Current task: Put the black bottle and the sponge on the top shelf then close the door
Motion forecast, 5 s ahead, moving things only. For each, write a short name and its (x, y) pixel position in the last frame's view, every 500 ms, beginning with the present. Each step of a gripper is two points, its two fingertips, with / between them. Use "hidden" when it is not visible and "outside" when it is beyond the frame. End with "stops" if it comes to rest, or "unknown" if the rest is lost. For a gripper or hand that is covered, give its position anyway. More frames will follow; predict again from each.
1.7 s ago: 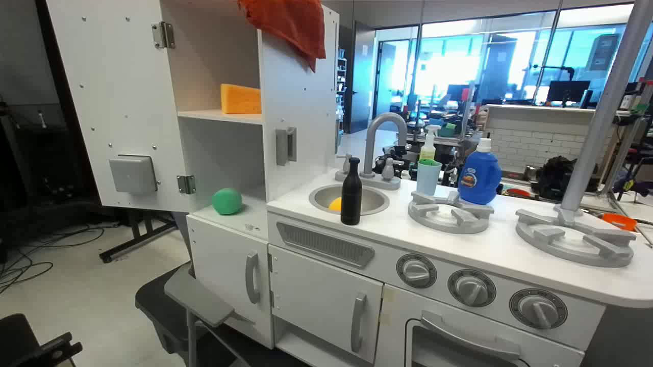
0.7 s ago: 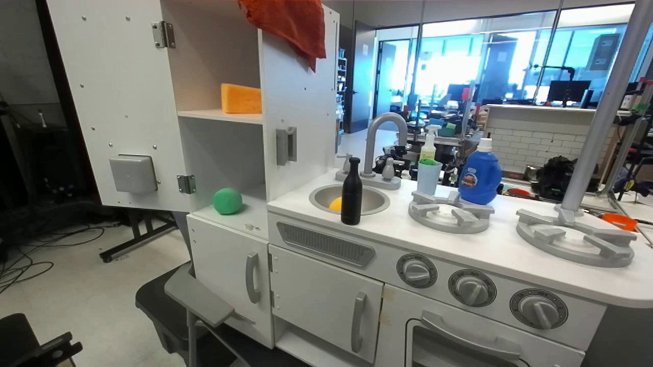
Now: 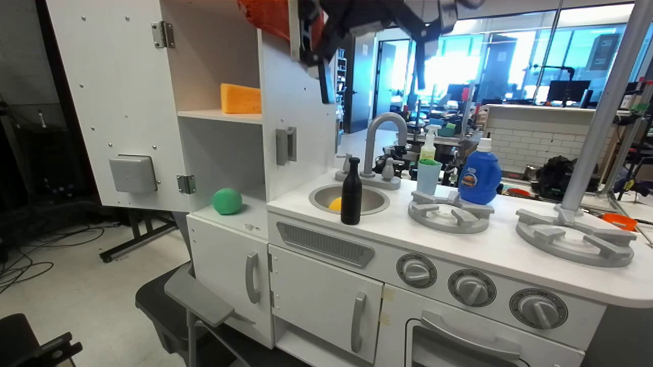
black bottle: (351, 194) (351, 194) (351, 194) (351, 194) (351, 194) (351, 194) (351, 194) (351, 194) (346, 180) (298, 123) (270, 85)
gripper: (421, 87)/(335, 102) (406, 162)/(346, 162) (387, 166)/(334, 165) (379, 172)/(325, 169) (379, 189)/(326, 184) (381, 188)/(328, 185) (380, 190)/(329, 186) (365, 196)/(341, 194) (359, 187)/(339, 186) (314, 124)/(293, 122) (278, 98)/(255, 96)

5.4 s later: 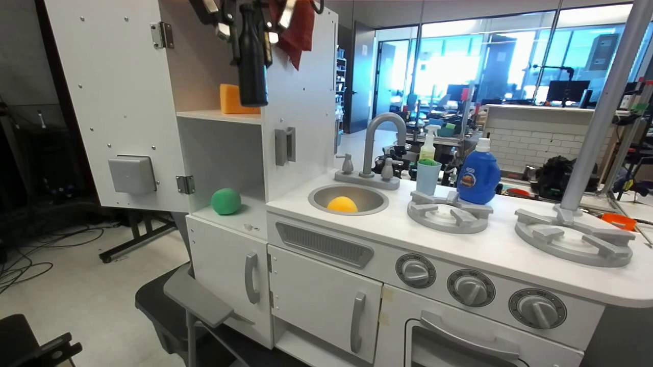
black bottle: (252, 60) (189, 28) (149, 80) (168, 92) (183, 85) (192, 75) (214, 85) (231, 93) (247, 100) stops
orange cheese wedge: (242, 100) (242, 100) (242, 100) (242, 100) (242, 100) (244, 100) (253, 99) (259, 99) (264, 99) stops
gripper: (269, 65)/(242, 62) (205, 25)/(175, 20) (163, 81)/(140, 83) (182, 91)/(164, 98) (191, 80)/(177, 91) (197, 68)/(187, 80) (220, 79)/(212, 91) (235, 80)/(228, 92) (242, 68)/(225, 95) (238, 68)/(213, 95) (196, 70)/(158, 90)

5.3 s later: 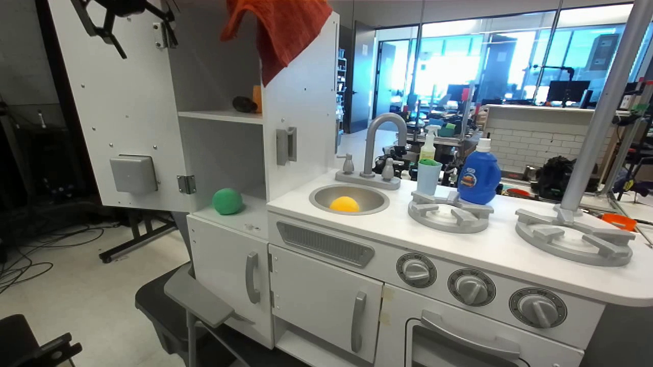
red cloth: (282, 28) (274, 95) (320, 333) hidden hidden hidden hidden hidden hidden hidden hidden
gripper: (175, 45)/(129, 58) outside outside outside (381, 8)/(326, 19) (376, 123)/(330, 125) (369, 181)/(328, 179) (369, 192)/(329, 192) (373, 206)/(333, 207) (370, 212)/(338, 214) (362, 213)/(349, 214)

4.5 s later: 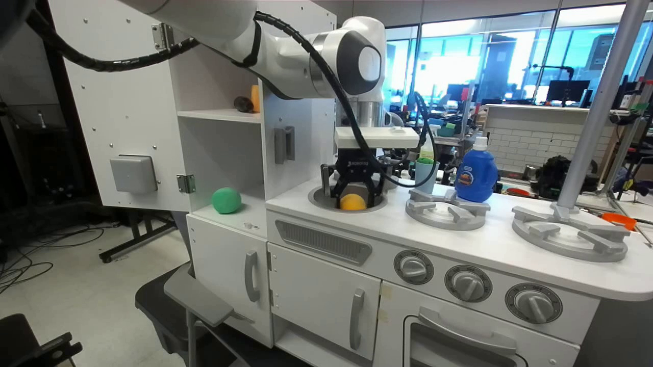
round yellow sponge: (353, 205) (354, 202) (366, 137) (330, 51) (287, 1) (217, 39) (167, 105) (170, 132) (204, 114) (220, 105) (236, 95)
gripper: (370, 212)/(339, 214) (361, 212)/(350, 213) (373, 144)/(365, 146) (338, 56)/(330, 55) outside (228, 26)/(219, 23) (171, 114)/(163, 115) (177, 131)/(169, 136) (212, 111)/(205, 117) (220, 96)/(213, 103) (235, 72)/(230, 79)

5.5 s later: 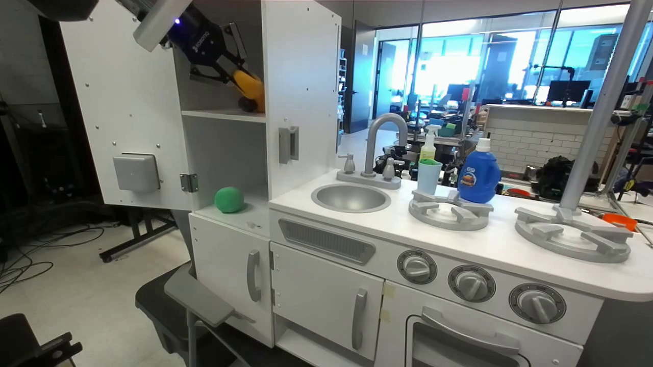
round yellow sponge: (251, 87) (253, 90) (256, 95) stops
white toy fridge door: (128, 95) (128, 95) (126, 96) (123, 97) (123, 97) (123, 97) (123, 97) (123, 97) (123, 97) (123, 97) (110, 100)
gripper: (253, 81)/(246, 89) (257, 71)/(236, 97) (251, 69)/(222, 98) (225, 71)/(191, 94) (183, 53)/(140, 65) outside outside outside outside outside outside

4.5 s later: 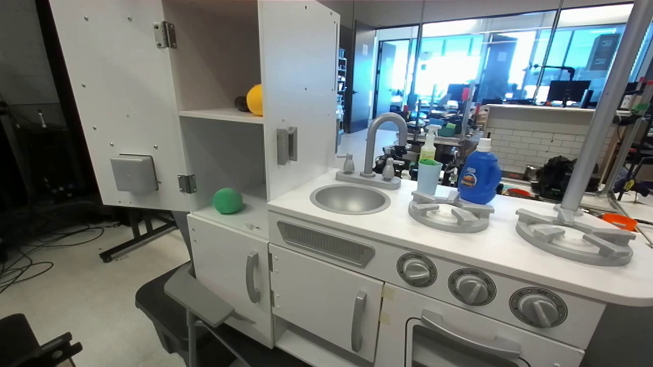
white toy fridge door: (123, 97) (111, 100) (99, 103) (90, 110) (91, 114) (96, 114) (110, 117) (135, 119) (164, 118) (192, 116) (210, 112)

